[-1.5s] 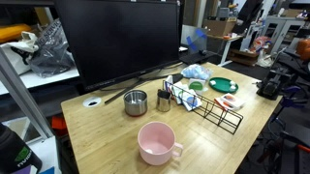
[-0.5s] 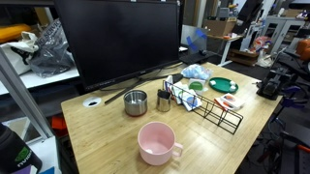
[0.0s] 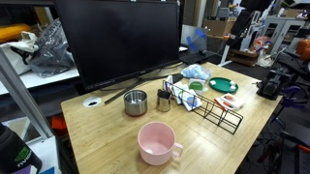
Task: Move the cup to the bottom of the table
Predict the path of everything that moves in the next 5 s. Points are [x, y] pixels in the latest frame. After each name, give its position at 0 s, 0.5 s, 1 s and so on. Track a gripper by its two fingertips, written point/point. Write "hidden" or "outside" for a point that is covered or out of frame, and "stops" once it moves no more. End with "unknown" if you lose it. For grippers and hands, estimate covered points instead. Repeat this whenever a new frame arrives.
gripper: [233, 41]/[229, 45] [231, 42]/[226, 47] [227, 44]/[223, 49] [207, 45]/[202, 50] [185, 52]/[177, 55] [182, 54]/[173, 57] [180, 56]/[167, 59] [169, 65]/[153, 68] [167, 74]/[151, 77] [167, 75]/[151, 78] [165, 84]/[149, 86]

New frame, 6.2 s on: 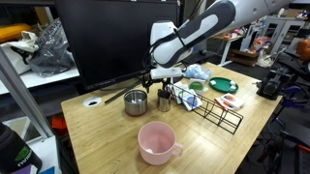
small steel pitcher cup: [164, 101] [163, 101] [161, 101] [163, 101] [166, 102] [174, 107] [176, 109] [180, 118] [185, 128] [194, 132] [193, 132]
gripper: [162, 90]/[148, 92] [158, 92]/[151, 93] [157, 94]/[154, 95] [159, 93]/[156, 94] [163, 93]/[160, 94] [173, 99]/[170, 99] [176, 101]/[173, 100] [176, 103]/[173, 103] [181, 116]/[178, 116] [192, 119]/[188, 119] [194, 119]/[190, 118]

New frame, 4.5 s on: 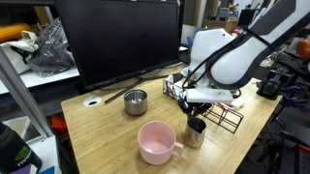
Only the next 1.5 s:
gripper: [192, 119]/[188, 119] [194, 119]/[191, 119] [200, 122]/[192, 120] [204, 120]/[185, 115]

